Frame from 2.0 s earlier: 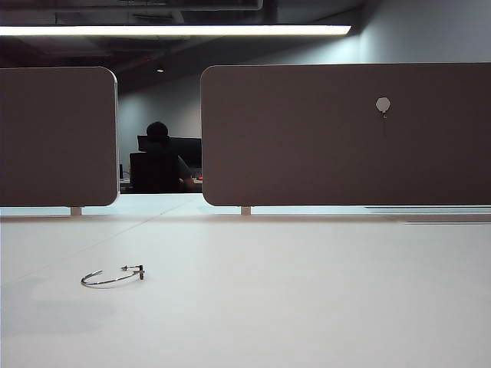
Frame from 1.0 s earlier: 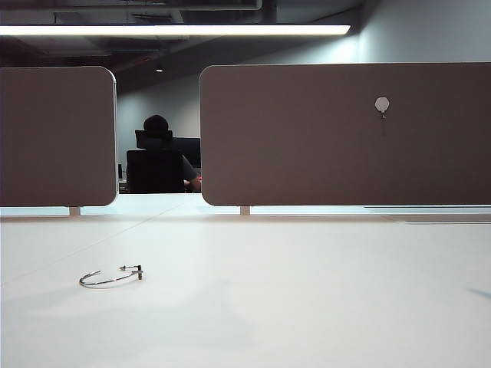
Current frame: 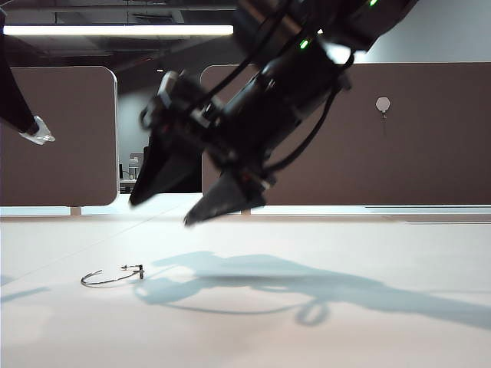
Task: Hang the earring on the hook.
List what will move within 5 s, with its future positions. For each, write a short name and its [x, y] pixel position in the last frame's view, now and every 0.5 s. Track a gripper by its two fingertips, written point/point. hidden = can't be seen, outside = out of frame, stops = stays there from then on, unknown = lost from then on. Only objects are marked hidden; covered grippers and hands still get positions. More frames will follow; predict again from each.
silver hoop earring: [113, 276] [119, 273] [127, 273] [146, 233] hidden [379, 38] [383, 92] [387, 114] [390, 114] [385, 123] [382, 128]
robot's left gripper: outside/[40, 129] outside/[28, 143] outside/[24, 146] outside/[29, 142] [56, 12]/outside [147, 46]/[189, 28] [165, 100]/[205, 87] [165, 98]/[206, 86] [165, 100]/[205, 88] stops
robot's right gripper: [133, 207]/[187, 225] [120, 273]/[180, 265] [142, 276]/[168, 271] [166, 252]/[170, 252] [282, 12]/[285, 13] [384, 26]/[387, 27] [383, 103]/[385, 103] [397, 109]/[399, 108] [397, 108]/[398, 107] [386, 121]/[388, 120] [385, 120]/[387, 119]

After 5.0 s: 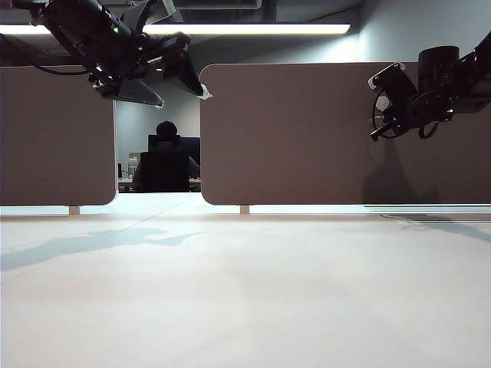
robot's left gripper: [165, 100]/[205, 91] [161, 100]/[201, 92] [160, 100]/[201, 93] [157, 92]/[198, 83] outside outside outside outside outside outside outside
robot's right gripper: [385, 120]/[387, 119] [379, 122]/[388, 117] [379, 125]/[392, 117] [399, 122]/[407, 119] [358, 65]/[360, 65] outside outside [484, 90]/[486, 91] outside outside outside

